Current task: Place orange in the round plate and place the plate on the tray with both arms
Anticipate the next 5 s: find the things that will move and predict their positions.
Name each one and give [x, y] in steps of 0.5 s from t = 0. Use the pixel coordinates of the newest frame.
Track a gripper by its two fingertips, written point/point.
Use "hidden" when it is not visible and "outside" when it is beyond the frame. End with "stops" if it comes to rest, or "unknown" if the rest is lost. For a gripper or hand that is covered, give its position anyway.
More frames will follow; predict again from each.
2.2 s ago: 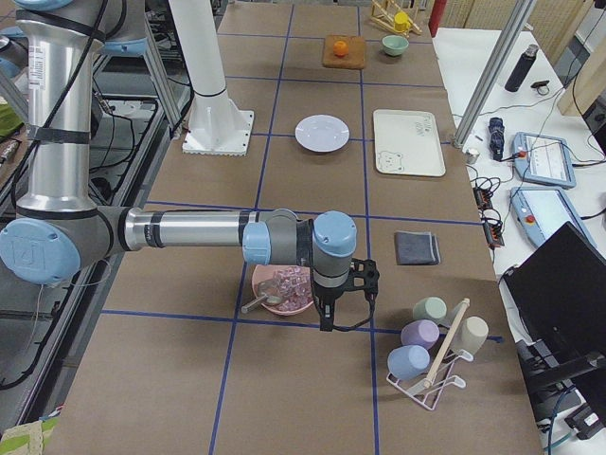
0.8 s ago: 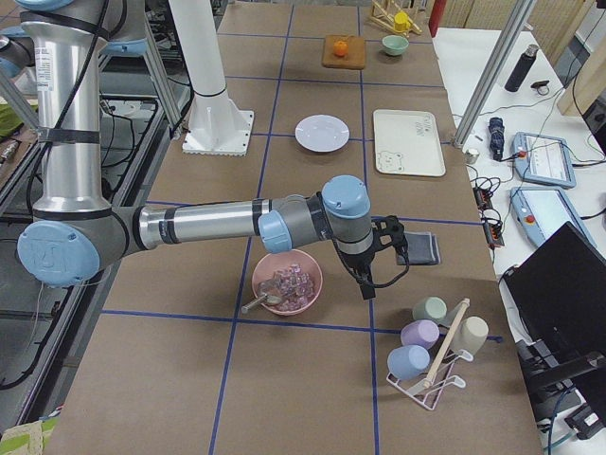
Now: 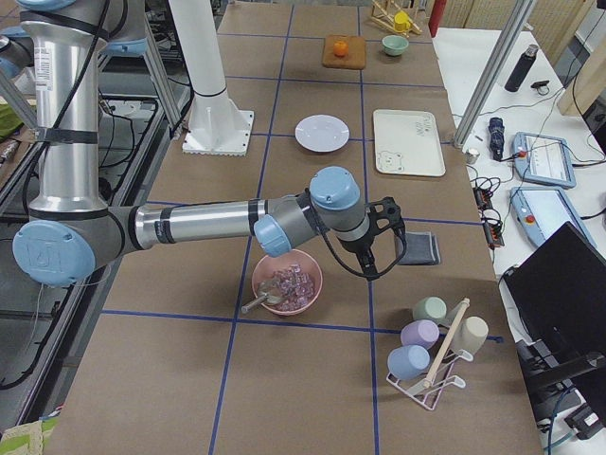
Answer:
orange: [340, 48] [340, 48] [340, 48] [340, 48] [340, 48] [341, 48] [340, 49] [339, 50] [336, 65] [334, 82] [331, 99]
robot's left gripper: outside outside/[359, 3] [359, 14]/[353, 21] [351, 28]/[346, 36] [347, 35]/[342, 44] [345, 42]/[340, 51] [342, 48]/[337, 56] [341, 51]/[337, 57] [346, 49]/[342, 55] [341, 73]/[340, 81] [328, 97]/[329, 107]
robot's right gripper: [362, 245]/[374, 276] [363, 205]/[367, 234] [357, 174]/[357, 199] [345, 168]/[342, 190] [342, 168]/[339, 189] [342, 169]/[340, 189] [342, 170]/[340, 190] [342, 170]/[340, 191] [341, 170]/[339, 190] [342, 164]/[338, 184] [343, 147]/[335, 168]

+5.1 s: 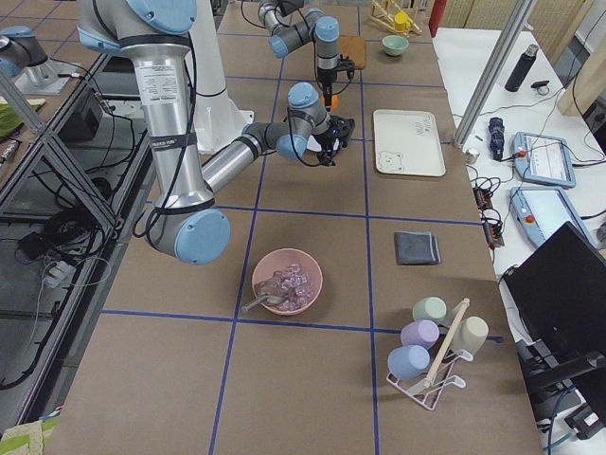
orange: [330, 101] hidden hidden hidden [323, 133] stops
robot's left gripper: [328, 99]/[328, 110] [325, 118]/[326, 129] [323, 128]/[324, 139] [326, 120]/[327, 133] [342, 76]/[339, 89] [365, 26]/[358, 39] outside/[359, 1] outside stops
robot's right gripper: [343, 145]/[334, 166] [334, 133]/[326, 155] [328, 130]/[320, 153] [326, 130]/[318, 153] [323, 131]/[315, 153] [320, 131]/[311, 153] [317, 128]/[308, 150] [315, 131]/[306, 152] [311, 133]/[300, 152] [309, 129]/[299, 147] [310, 129]/[300, 146]

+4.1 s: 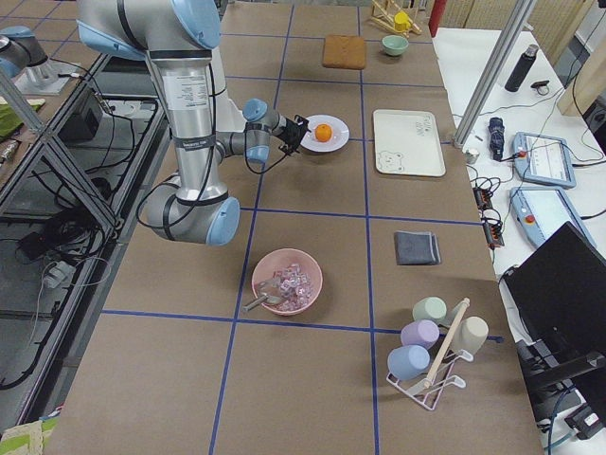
orange: [323, 133] [323, 133] [323, 133] [323, 133] [323, 132] [326, 129] [328, 127] [330, 121] [340, 117] [364, 117] [387, 117]
round white plate: [322, 133] [322, 133] [322, 133] [322, 133] [322, 132] [325, 130] [328, 127] [328, 120] [336, 115] [359, 115] [381, 114]
robot's right gripper: [310, 133]/[299, 152] [310, 129]/[299, 146] [311, 129]/[300, 146] [312, 132]/[301, 148] [312, 134]/[304, 148] [311, 139]/[308, 142] [313, 133]/[311, 135] [314, 124]/[313, 125] [316, 112]/[316, 112] [331, 100]/[331, 101] [368, 108]/[367, 109]

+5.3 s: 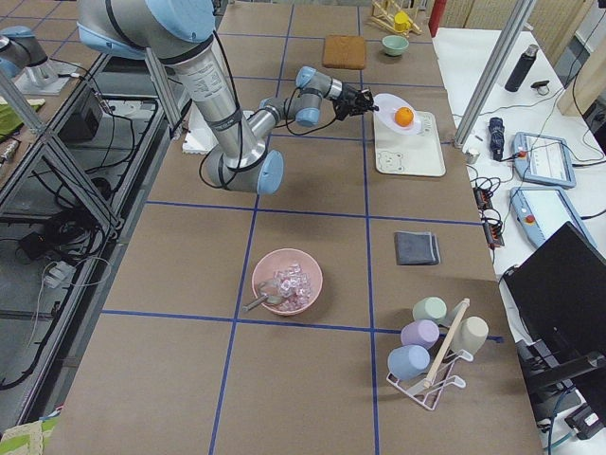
orange: [403, 117] [409, 124] [415, 130] [419, 136] stops
round white plate: [397, 114] [403, 122] [409, 130] [413, 136] stops
robot's right gripper: [387, 113]/[386, 114] [399, 123]/[398, 124] [396, 124]/[394, 126] [385, 110]/[373, 125] [376, 107]/[365, 126] [380, 125]/[374, 143] [391, 163]/[394, 183] [381, 223]/[390, 249] [353, 268]/[365, 299] [329, 291]/[337, 325] [323, 294]/[330, 329]

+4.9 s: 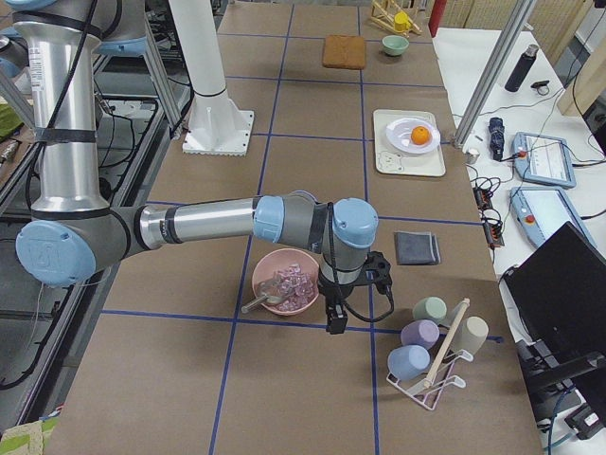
robot's right gripper: [323, 294]/[330, 329] [325, 287]/[333, 322] [324, 289]/[332, 323] [329, 288]/[334, 323] [334, 294]/[337, 328] [335, 292]/[340, 325] stops

